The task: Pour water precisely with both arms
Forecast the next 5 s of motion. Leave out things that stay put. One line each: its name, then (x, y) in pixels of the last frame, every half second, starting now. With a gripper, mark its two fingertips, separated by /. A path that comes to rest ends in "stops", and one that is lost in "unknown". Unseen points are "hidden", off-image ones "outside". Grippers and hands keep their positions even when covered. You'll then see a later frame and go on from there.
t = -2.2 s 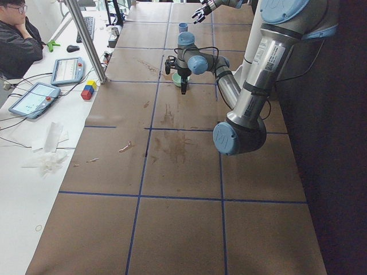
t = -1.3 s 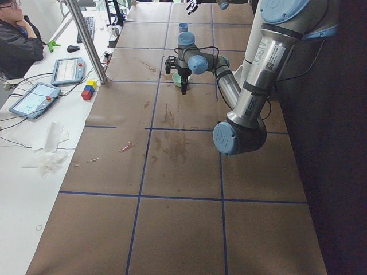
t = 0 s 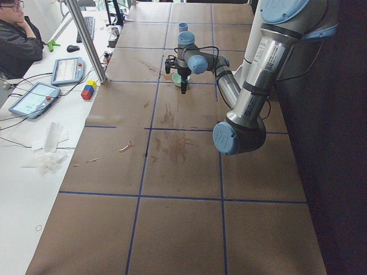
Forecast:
light green bowl: (181, 79) (181, 79) (181, 79) (181, 79) (181, 79) (181, 79) (181, 79) (179, 78) (174, 76) (171, 88) (169, 107)
robot's left gripper: (184, 94)/(184, 83) (184, 94)/(184, 83) (183, 90)/(183, 79) (183, 85)/(182, 76) (183, 88)/(180, 78) (185, 88)/(183, 79) (184, 85)/(184, 83) (184, 83)/(183, 83) (178, 81)/(178, 81) (173, 91)/(172, 90) (168, 111)/(168, 110)

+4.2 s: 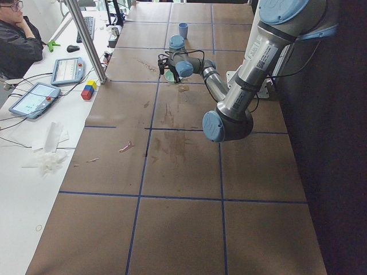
light green bowl: (173, 76) (170, 94) (168, 113) (166, 125) hidden hidden hidden hidden (173, 154) stops
robot's left gripper: (177, 83)/(176, 83) (171, 97)/(171, 97) (167, 118)/(167, 117) (167, 141)/(168, 141) (169, 160)/(169, 160) (168, 163)/(168, 163) (171, 160)/(171, 160) (173, 162)/(173, 160) (170, 162)/(171, 152) (165, 164)/(167, 148) (156, 176)/(161, 159)

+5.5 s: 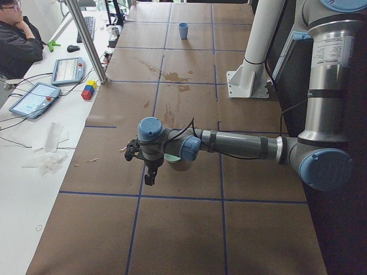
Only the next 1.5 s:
robot's left gripper: (153, 184)/(160, 166) (157, 194)/(163, 175) (159, 197)/(164, 177) (161, 197)/(167, 177)

